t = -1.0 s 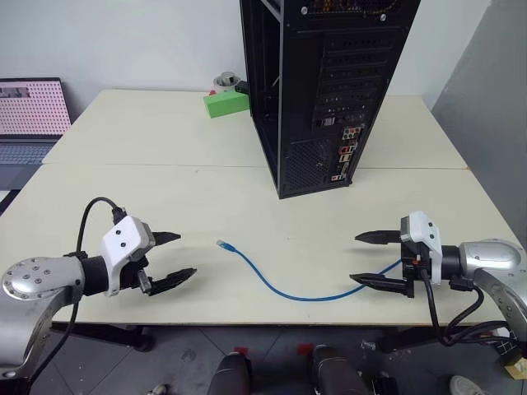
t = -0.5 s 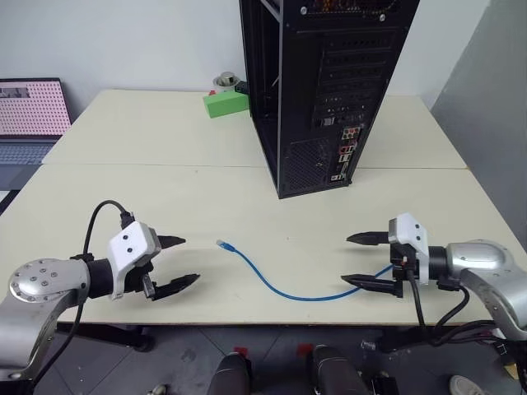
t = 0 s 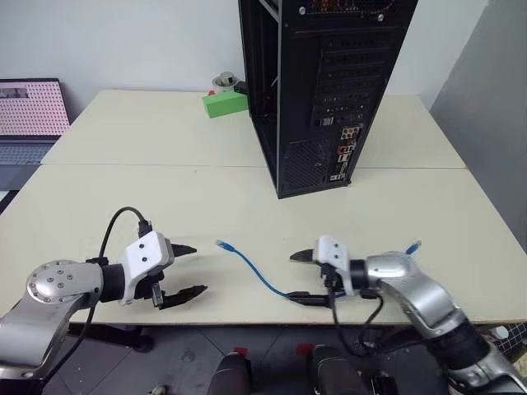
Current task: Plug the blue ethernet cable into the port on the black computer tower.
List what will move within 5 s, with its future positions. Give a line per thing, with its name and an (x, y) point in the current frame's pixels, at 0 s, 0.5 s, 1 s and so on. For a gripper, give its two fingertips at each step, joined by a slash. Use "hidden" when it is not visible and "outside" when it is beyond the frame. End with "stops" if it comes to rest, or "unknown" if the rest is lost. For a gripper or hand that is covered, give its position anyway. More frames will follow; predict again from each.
blue ethernet cable: (319, 276) (319, 274) (330, 269) (356, 263) (377, 259) (375, 259) (371, 259) (368, 259) (366, 260) (369, 259) (374, 258)
left gripper: (197, 250)/(207, 286) (197, 244)/(208, 280) (204, 242)/(214, 278) (215, 247)/(224, 283) (226, 251)/(234, 288) (242, 243)/(250, 279) (258, 237)/(265, 273) (271, 246)/(273, 266) (276, 254)/(276, 263) (282, 253)/(281, 260) (290, 245)/(288, 253)
right gripper: (289, 258)/(285, 295) (270, 262)/(266, 284) (271, 263)/(268, 275) (290, 256)/(285, 273) (297, 250)/(291, 271) (292, 255)/(289, 266) (286, 255)/(285, 262) (282, 254)/(282, 260) (282, 256)/(282, 261) (291, 252)/(287, 267) (298, 249)/(289, 269)

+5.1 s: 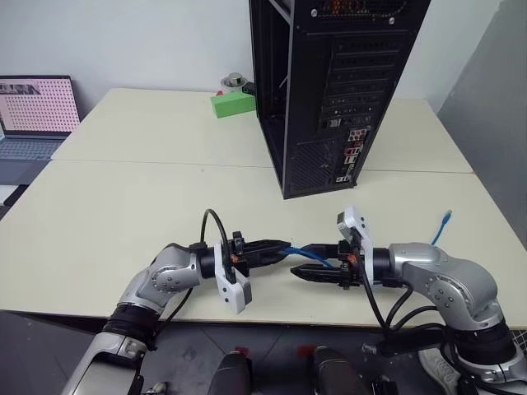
blue ethernet cable: (375, 258) (373, 260) (374, 261) (390, 253) (395, 240) (399, 230) (400, 224) (401, 222) (400, 221) stops
left gripper: (291, 244)/(289, 252) (292, 246)/(289, 255) (290, 245)/(289, 257) (279, 224)/(287, 248) (282, 196)/(302, 218) (289, 183)/(319, 202) (294, 179)/(328, 197) (295, 179)/(330, 197) (296, 179)/(331, 197) (292, 177)/(327, 196) (282, 174)/(318, 193)
right gripper: (299, 249)/(290, 270) (296, 251)/(290, 265) (300, 249)/(296, 255) (323, 223)/(318, 228) (337, 195)/(332, 198) (351, 168)/(346, 171) (356, 157)/(351, 160) (355, 156)/(350, 159) (354, 155)/(349, 158) (355, 156)/(347, 160) (360, 161)/(346, 167)

